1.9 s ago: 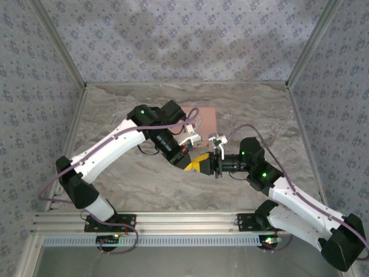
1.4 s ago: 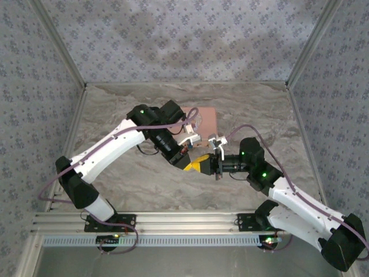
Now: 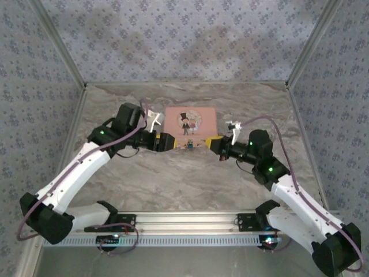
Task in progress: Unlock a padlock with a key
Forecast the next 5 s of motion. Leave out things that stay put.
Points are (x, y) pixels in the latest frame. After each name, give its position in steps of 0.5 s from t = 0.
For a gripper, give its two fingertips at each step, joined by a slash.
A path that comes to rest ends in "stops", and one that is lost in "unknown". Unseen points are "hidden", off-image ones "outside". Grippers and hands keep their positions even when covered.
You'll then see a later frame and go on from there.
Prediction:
pink tin box: (191, 127) (191, 127) (191, 126) (192, 124) (192, 123) (192, 122) (195, 122) (198, 123) (200, 123) (202, 122) (202, 121)
small blue padlock: (190, 145) (190, 145) (190, 144) hidden hidden (190, 139) (195, 140) (199, 140) (200, 141) (200, 139) (200, 137)
robot's left gripper: (165, 141)/(175, 143) (171, 148)/(186, 147) (174, 141)/(190, 140) (172, 135)/(187, 134) (181, 140)/(195, 141) (186, 139)/(199, 144) (191, 141)/(203, 147) (196, 141)/(208, 149) (200, 141)/(210, 148) (198, 136)/(209, 141) (196, 135)/(207, 139)
robot's right gripper: (207, 140)/(207, 140) (214, 108)/(214, 108) (212, 93)/(213, 93) (207, 98)/(208, 98) (206, 100)/(206, 100) (207, 99)/(207, 99) (207, 99)/(207, 99) (207, 100)/(207, 100) (206, 101)/(206, 101) (205, 103)/(205, 103) (226, 107)/(226, 107)

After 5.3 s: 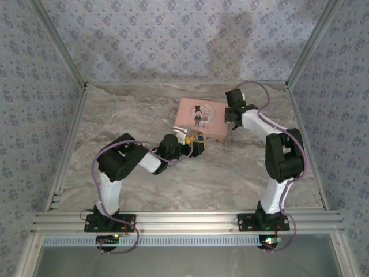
pink tin box: (202, 121) (200, 119) (198, 117) (197, 117) (193, 117) (191, 116) stops
small blue padlock: (200, 137) (198, 135) (195, 133) (195, 132) (191, 133) hidden hidden hidden hidden hidden hidden
robot's left gripper: (193, 138)/(205, 142) (197, 133)/(210, 138) (201, 133)/(210, 137) (188, 136)/(199, 138) (189, 133)/(202, 137) (191, 133)/(204, 138) (185, 133)/(200, 137) (191, 132)/(201, 135) (191, 133)/(198, 133) stops
robot's right gripper: (236, 115)/(236, 115) (233, 119)/(233, 119) (228, 118)/(229, 118) (228, 119)/(228, 119) (224, 119)/(224, 119) (222, 119)/(222, 119) (221, 118)/(221, 118) stops

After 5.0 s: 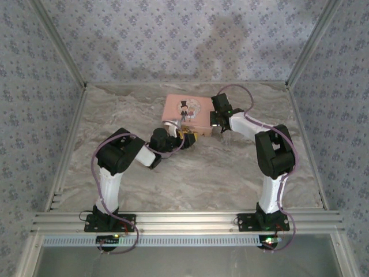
pink tin box: (188, 115) (188, 115) (188, 116) (190, 117) (193, 117) (195, 115) (196, 114) (198, 113) stops
small blue padlock: hidden hidden hidden hidden (196, 132) (199, 128) (201, 127) (202, 127) (201, 128) (200, 126) (200, 125)
small silver key: hidden hidden hidden hidden (215, 134) (213, 140) (205, 140) (203, 136) (203, 134) (202, 133) (202, 131)
robot's left gripper: (190, 132)/(197, 133) (190, 133)/(193, 133) (191, 133)/(192, 133) (190, 136)/(191, 136) (195, 133)/(196, 133) (199, 129)/(200, 128) (200, 128)/(200, 128) (201, 128)/(202, 128) (200, 129)/(201, 128) (200, 128)/(201, 127) (200, 125)/(200, 125)
robot's right gripper: (219, 117)/(219, 117) (219, 118)/(219, 118) (220, 119)/(221, 119) (228, 123)/(229, 123) (219, 132)/(219, 132) (217, 142)/(217, 143) (208, 141)/(208, 141) (205, 138)/(205, 138) (205, 136)/(205, 136) (204, 135)/(204, 135) (203, 133)/(203, 133)

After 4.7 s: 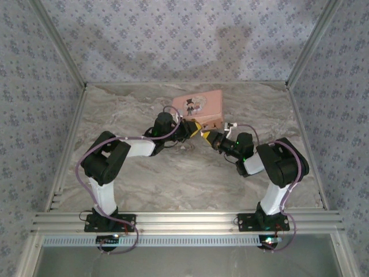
pink tin box: (198, 112) (197, 111) (198, 111) (195, 110) (194, 109) (197, 115) (200, 123) stops
small blue padlock: (200, 126) (200, 124) (200, 124) (198, 124) (198, 123) (199, 131) (199, 141) (199, 142) (199, 143) hidden hidden
robot's left gripper: (200, 127)/(200, 126) (200, 125)/(200, 124) (200, 126)/(200, 125) (199, 127)/(199, 126) (199, 125)/(200, 125) (199, 134)/(200, 133) (199, 139)/(199, 139) stops
robot's right gripper: (204, 134)/(204, 135) (203, 132)/(203, 132) (204, 130)/(204, 130) (200, 129)/(200, 130) (200, 128)/(200, 128) (202, 136)/(202, 139) (211, 155)/(214, 159) (213, 154)/(218, 154) (201, 152)/(209, 149) (196, 146)/(204, 143) (200, 144)/(200, 144)

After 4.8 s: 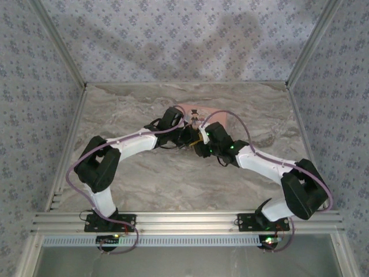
robot's left gripper: (200, 139)/(201, 139) (199, 140)/(200, 139) (192, 149)/(198, 145) (186, 149)/(192, 145) (188, 147)/(193, 144) (194, 146)/(196, 145) (196, 145)/(197, 144) stops
robot's right gripper: (197, 146)/(203, 143) (200, 145)/(200, 144) (197, 155)/(197, 154) (195, 154)/(196, 154) (195, 154)/(195, 154) (195, 153)/(196, 153) (196, 157)/(202, 154) (200, 157)/(207, 155) (196, 154)/(202, 152) (196, 152)/(202, 150) (198, 152)/(198, 152)

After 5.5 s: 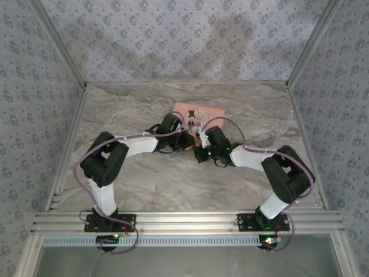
pink tin box: (198, 125) (197, 125) (195, 124) (190, 124) (189, 124) (189, 124) (188, 124) (187, 122) (186, 122) (184, 126) (184, 126)
robot's left gripper: (194, 144)/(196, 144) (193, 144)/(195, 144) (193, 145)/(196, 143) (181, 151)/(194, 142) (171, 149)/(184, 138) (157, 141)/(170, 129) (154, 128)/(168, 117) (158, 127)/(172, 116) (160, 126)/(173, 116) (153, 126)/(167, 116) (155, 119)/(169, 109)
robot's right gripper: (195, 153)/(195, 153) (194, 152)/(194, 152) (195, 153)/(195, 153) (195, 151)/(195, 150) (193, 152)/(193, 152) (194, 151)/(194, 151) (193, 151)/(193, 150) (192, 147)/(192, 147) (188, 143)/(188, 143) (188, 151)/(188, 151) (188, 152)/(188, 151)

